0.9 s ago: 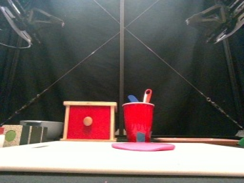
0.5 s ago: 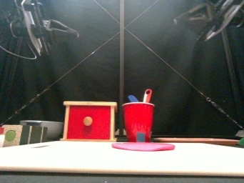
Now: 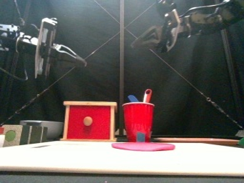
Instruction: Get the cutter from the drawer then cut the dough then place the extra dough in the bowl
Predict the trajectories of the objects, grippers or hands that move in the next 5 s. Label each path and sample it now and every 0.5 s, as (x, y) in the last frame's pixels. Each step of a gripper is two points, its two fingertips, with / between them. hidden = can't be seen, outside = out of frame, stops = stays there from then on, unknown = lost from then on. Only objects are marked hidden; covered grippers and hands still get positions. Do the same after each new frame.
robot's left gripper: (79, 58)/(79, 58) (86, 87)/(86, 87) (82, 95)/(82, 95) (80, 101)/(86, 93) (75, 112)/(89, 94) (70, 121)/(87, 105) (73, 123)/(89, 108) (74, 124)/(90, 109) (76, 123)/(89, 111) (77, 123)/(88, 112) (74, 123)/(87, 112)
robot's right gripper: (137, 43)/(137, 44) (104, 76)/(104, 76) (92, 92)/(92, 92) (92, 98)/(92, 98) (94, 100)/(94, 100) stops

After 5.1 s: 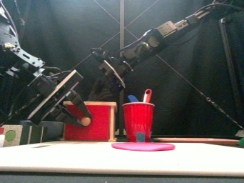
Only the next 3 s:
red drawer with wooden knob: (87, 123) (86, 122) (85, 122) (84, 122) (83, 122) stops
robot's left gripper: (74, 123)/(87, 111) (74, 123)/(86, 111) (73, 122)/(85, 110) (73, 122)/(86, 108) (69, 122)/(82, 108) stops

